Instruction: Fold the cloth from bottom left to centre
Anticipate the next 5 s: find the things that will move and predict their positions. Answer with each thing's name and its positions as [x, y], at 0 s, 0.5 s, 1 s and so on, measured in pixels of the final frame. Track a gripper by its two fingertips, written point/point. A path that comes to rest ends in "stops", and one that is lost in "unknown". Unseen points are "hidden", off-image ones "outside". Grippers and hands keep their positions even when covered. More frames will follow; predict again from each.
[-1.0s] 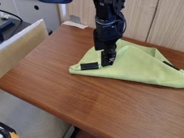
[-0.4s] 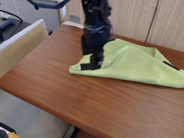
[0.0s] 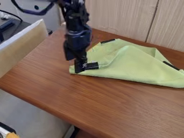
green cloth: [130, 63] [130, 63] [131, 64] [131, 64] [132, 64] [136, 64] [139, 63] [142, 63] [141, 62] [139, 60] [137, 59]
black robot gripper: [69, 60]/[78, 72] [66, 69]/[74, 80] [71, 75]/[73, 78] [70, 73]/[72, 76] [66, 60]/[69, 63] [100, 44]/[102, 47] [125, 52]/[128, 55] [139, 60]/[141, 63] [138, 61]/[143, 69] [135, 60]/[142, 72] [130, 52]/[138, 65]

